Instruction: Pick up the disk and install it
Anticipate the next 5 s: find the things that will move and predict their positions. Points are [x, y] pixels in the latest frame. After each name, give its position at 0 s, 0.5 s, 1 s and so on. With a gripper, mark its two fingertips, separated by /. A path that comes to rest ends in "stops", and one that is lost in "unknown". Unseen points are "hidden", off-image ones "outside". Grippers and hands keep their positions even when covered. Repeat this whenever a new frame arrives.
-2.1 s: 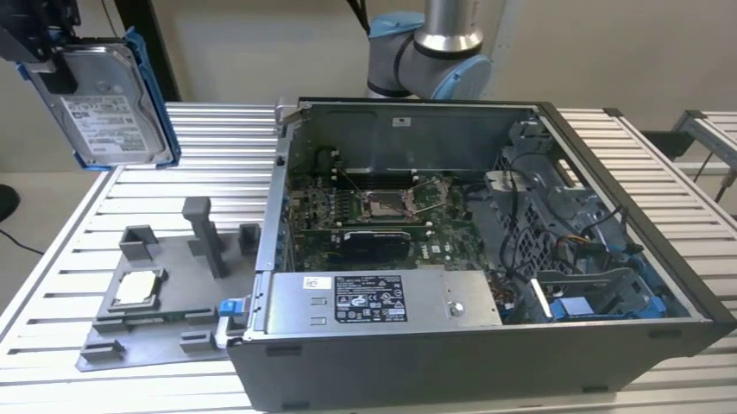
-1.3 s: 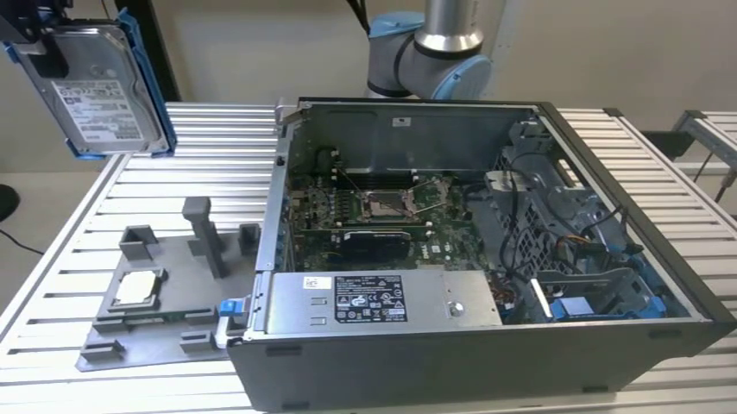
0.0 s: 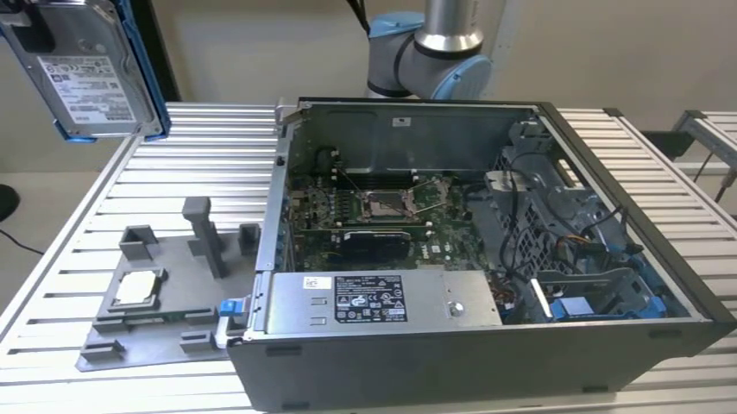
hard disk in blue caddy: [84, 66] [83, 64] [82, 62] [81, 60] [82, 59] [93, 59] [104, 59] [111, 59] [117, 59] [122, 59] [127, 59]
gripper: [48, 41]/[48, 41] [45, 35]/[45, 35] [44, 34]/[44, 34] [44, 34]/[44, 34] [46, 34]/[46, 34] [59, 34]/[59, 34] [78, 35]/[78, 35] [81, 35]/[81, 35] [81, 35]/[81, 35] [88, 35]/[88, 35] [98, 36]/[98, 36]

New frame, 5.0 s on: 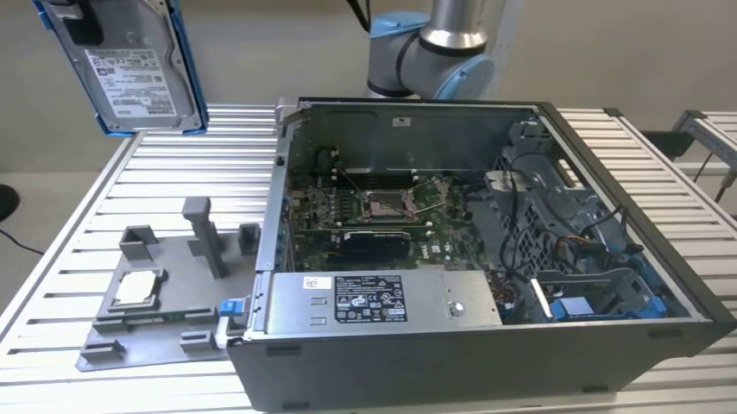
hard disk in blue caddy: [127, 59] [137, 59] [148, 60] [159, 60] [170, 60] [180, 60] [191, 61] [202, 61] [218, 61] [234, 61] [250, 61]
gripper: [98, 36]/[98, 36] [110, 36]/[110, 36] [121, 36]/[121, 36] [133, 37]/[133, 37] [145, 37]/[145, 37] [156, 37]/[156, 37] [167, 38]/[167, 38] [181, 38]/[181, 38] [198, 38]/[198, 38] [214, 39]/[214, 39] [230, 39]/[230, 39]

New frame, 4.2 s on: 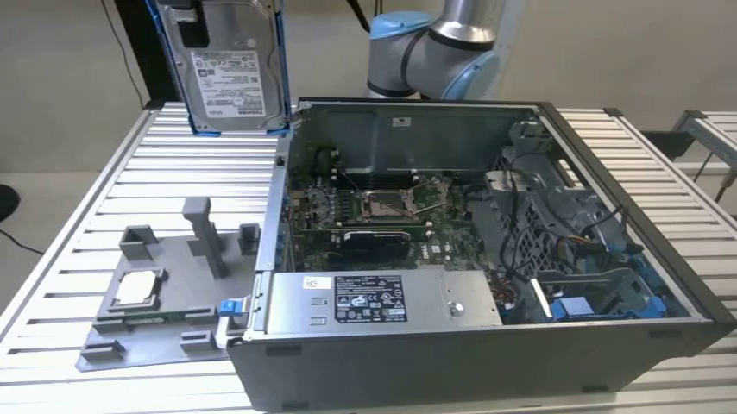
hard disk in blue caddy: [225, 61] [240, 61] [257, 61] [273, 61] [290, 62] [307, 62] [323, 62] [337, 63] [352, 63] [367, 63] [380, 63]
gripper: [204, 38]/[204, 38] [220, 39]/[220, 39] [238, 39]/[238, 39] [256, 39]/[256, 39] [273, 40]/[273, 40] [289, 40]/[289, 40] [304, 40]/[304, 40] [320, 41]/[320, 41] [334, 41]/[334, 41] [349, 41]/[349, 41] [363, 42]/[363, 42]

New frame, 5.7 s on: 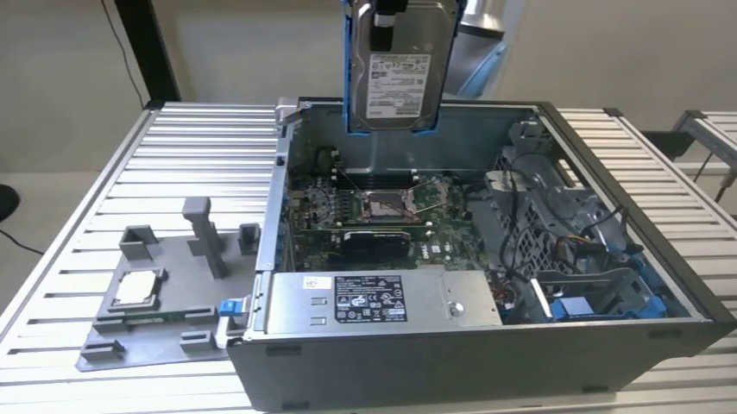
hard disk in blue caddy: [400, 63] [413, 63] [426, 64] [439, 64] [452, 64] [464, 65] [476, 65] [487, 65] [499, 66] [509, 66] [519, 66]
gripper: [382, 42]/[382, 42] [395, 43]/[395, 43] [408, 43]/[408, 43] [422, 43]/[422, 43] [436, 43]/[436, 43] [450, 44]/[450, 44] [466, 44]/[466, 44] [479, 44]/[479, 44] [483, 45]/[483, 45] [491, 45]/[491, 45] [503, 45]/[503, 45]

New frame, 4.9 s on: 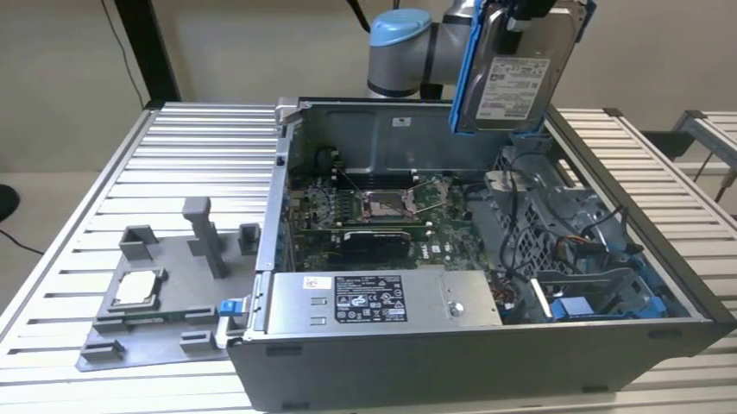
hard disk in blue caddy: [517, 66] [524, 66] [531, 67] [536, 67] [536, 67] [537, 67] [540, 68] [547, 72] [551, 74] [555, 76] [560, 80]
gripper: [501, 45]/[501, 45] [511, 45]/[511, 45] [518, 45]/[518, 45] [521, 45]/[521, 45] [521, 46]/[521, 46] [523, 46]/[523, 46] [525, 47]/[525, 47] [532, 50]/[532, 50] [535, 51]/[535, 51] [538, 53]/[538, 53] [542, 56]/[542, 56]

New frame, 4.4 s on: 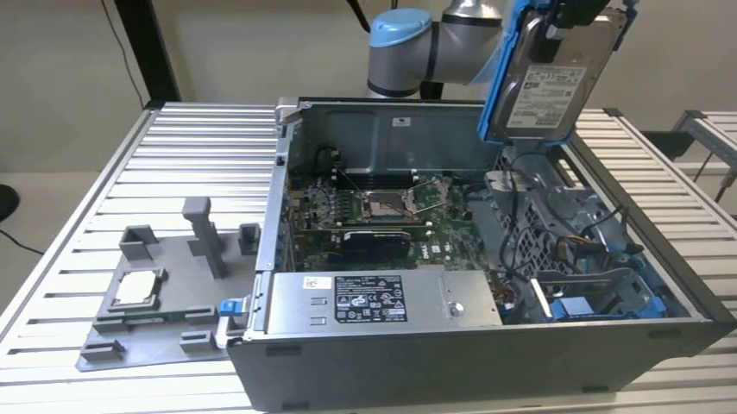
hard disk in blue caddy: [554, 75] [559, 79] [564, 83] [568, 87] [573, 93] [579, 100] [586, 107] [594, 115] [601, 122] [609, 130] [615, 137]
gripper: [537, 52]/[537, 52] [541, 55]/[541, 55] [546, 60]/[546, 60] [552, 65]/[552, 65] [558, 70]/[558, 70] [564, 76]/[564, 76] [570, 82]/[570, 82] [577, 89]/[577, 89] [584, 97]/[584, 97] [592, 104]/[592, 104] [599, 111]/[599, 111]

